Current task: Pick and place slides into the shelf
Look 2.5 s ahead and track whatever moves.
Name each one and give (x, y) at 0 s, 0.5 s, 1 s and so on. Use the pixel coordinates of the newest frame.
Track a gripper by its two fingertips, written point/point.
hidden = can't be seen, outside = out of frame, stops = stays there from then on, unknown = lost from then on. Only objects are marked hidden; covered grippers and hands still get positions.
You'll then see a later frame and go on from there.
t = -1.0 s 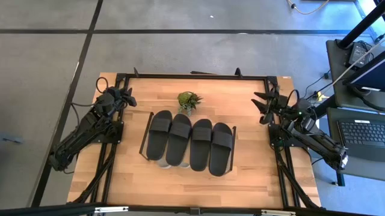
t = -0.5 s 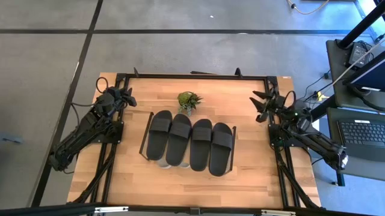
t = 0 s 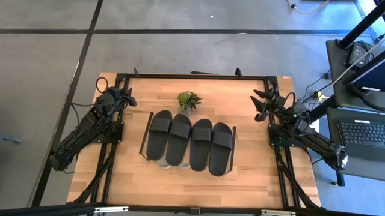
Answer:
robot's right gripper: (250, 96)/(253, 90) (245, 101)/(247, 96) stops

